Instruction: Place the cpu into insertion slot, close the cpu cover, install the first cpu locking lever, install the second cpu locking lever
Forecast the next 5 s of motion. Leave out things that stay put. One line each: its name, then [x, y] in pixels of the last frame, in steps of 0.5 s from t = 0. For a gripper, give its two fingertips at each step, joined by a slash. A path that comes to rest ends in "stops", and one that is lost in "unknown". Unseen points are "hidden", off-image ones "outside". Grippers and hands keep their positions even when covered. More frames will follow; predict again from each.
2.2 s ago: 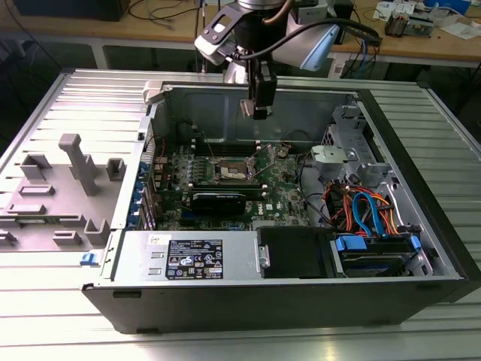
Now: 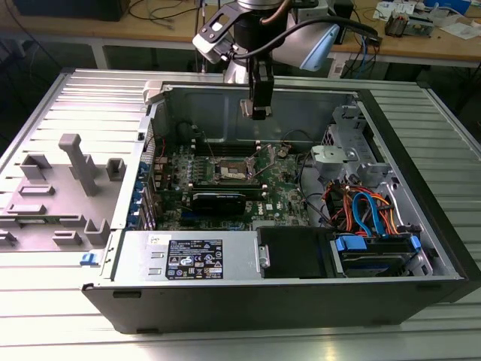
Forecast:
square silver CPU: [256, 108] [255, 108] [254, 108] [253, 109] [252, 110] [250, 113] [250, 115] stops
gripper: [258, 119]/[255, 103] [258, 119]/[255, 103] [258, 119]/[255, 103] [257, 119]/[254, 103] [253, 122]/[250, 105] [251, 125]/[248, 109] stops

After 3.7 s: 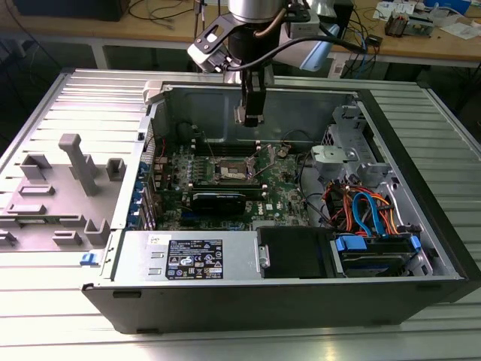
square silver CPU: [249, 115] [247, 116] [247, 117] [246, 119] [244, 123] [243, 126] [243, 128] [243, 128] [243, 129] [244, 132] [244, 133]
gripper: [250, 126]/[248, 110] [248, 127]/[246, 111] [248, 127]/[246, 111] [248, 128]/[246, 112] [245, 134]/[243, 117] [244, 138]/[243, 122] [244, 139]/[243, 123] [244, 139]/[243, 123] [244, 139]/[243, 123] [245, 143]/[244, 126] [246, 144]/[245, 128]

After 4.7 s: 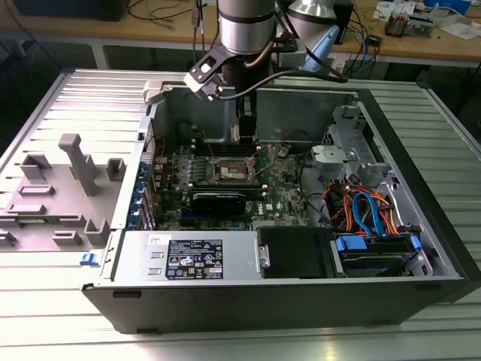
square silver CPU: [244, 133] [244, 134] [245, 134] [245, 135] [245, 135] [245, 137] [245, 140] [245, 142] stops
gripper: [246, 143]/[244, 127] [246, 145]/[245, 129] [246, 145]/[245, 129] [246, 145]/[245, 129] [246, 145]/[245, 129] [246, 147]/[245, 131] [247, 149]/[245, 133] [247, 151]/[245, 136] stops

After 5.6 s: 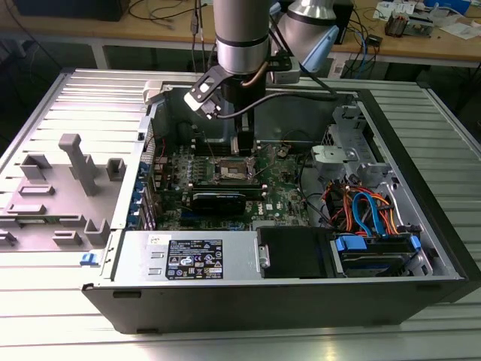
square silver CPU: [243, 145] [240, 150] [238, 153] [238, 153] [238, 153] [238, 154] [238, 157] [237, 160] [236, 162] stops
gripper: [245, 155]/[243, 139] [241, 159]/[240, 143] [239, 162]/[238, 146] [239, 162]/[238, 147] [239, 163]/[238, 147] [239, 164]/[238, 149] [238, 168]/[237, 152] [237, 172]/[236, 156] stops

